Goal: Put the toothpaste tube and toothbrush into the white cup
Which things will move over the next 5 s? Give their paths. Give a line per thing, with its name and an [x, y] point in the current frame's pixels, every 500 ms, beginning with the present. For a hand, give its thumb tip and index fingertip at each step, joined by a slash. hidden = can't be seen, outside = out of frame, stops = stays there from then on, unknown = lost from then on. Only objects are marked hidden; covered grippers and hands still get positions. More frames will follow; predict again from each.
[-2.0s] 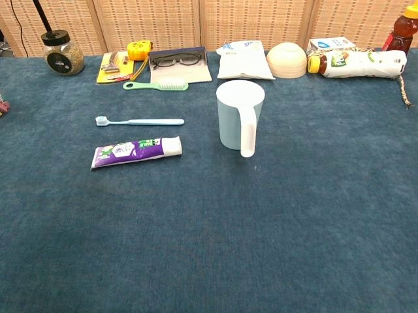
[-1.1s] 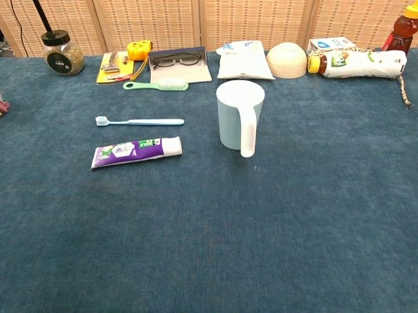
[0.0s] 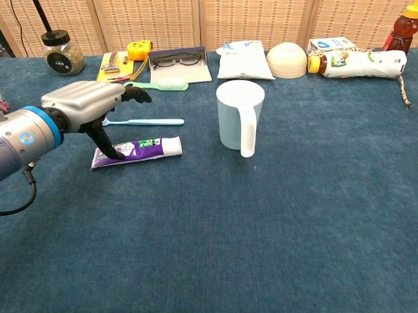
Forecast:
purple toothpaste tube: [137, 152] [140, 146] [136, 152] [131, 133] [127, 103] [135, 65] [197, 25] [218, 41] [230, 67] [231, 93] [231, 94]
five-fingered robot hand: [123, 157]/[150, 100] [144, 168]/[164, 131] [143, 166]/[156, 139] [137, 143]/[146, 120] [133, 109]/[137, 90] [142, 61]/[139, 41] [202, 3]/[198, 0] [229, 28]/[226, 12] [242, 51]/[246, 32] [241, 66]/[254, 36] [193, 64]/[207, 11]

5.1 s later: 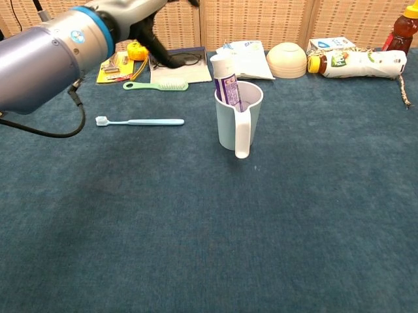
light blue toothbrush: [140, 122] [140, 122] [140, 122] [140, 121] [140, 119] [137, 106] [133, 74] [122, 29] [149, 1] [220, 6] [232, 39]
five-fingered robot hand: [184, 63]/[197, 6] [140, 100]/[148, 87] [149, 122]/[155, 111] [156, 126]/[162, 116] [158, 125]/[163, 117] [154, 110]/[159, 102] [142, 75]/[148, 66] [132, 46]/[138, 38] outside outside [223, 11]/[232, 8]

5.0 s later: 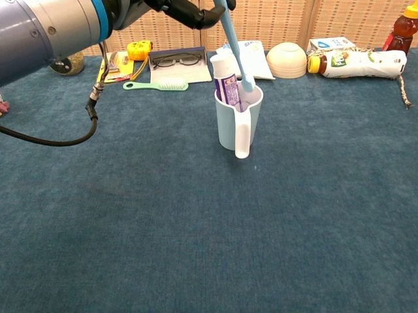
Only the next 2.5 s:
light blue toothbrush: [232, 38] [229, 50] [228, 77] [221, 96] stops
five-fingered robot hand: [223, 9]/[232, 7] [227, 37]/[234, 35] [231, 45]/[237, 31] [218, 31]/[223, 0] [123, 10]/[124, 0] outside

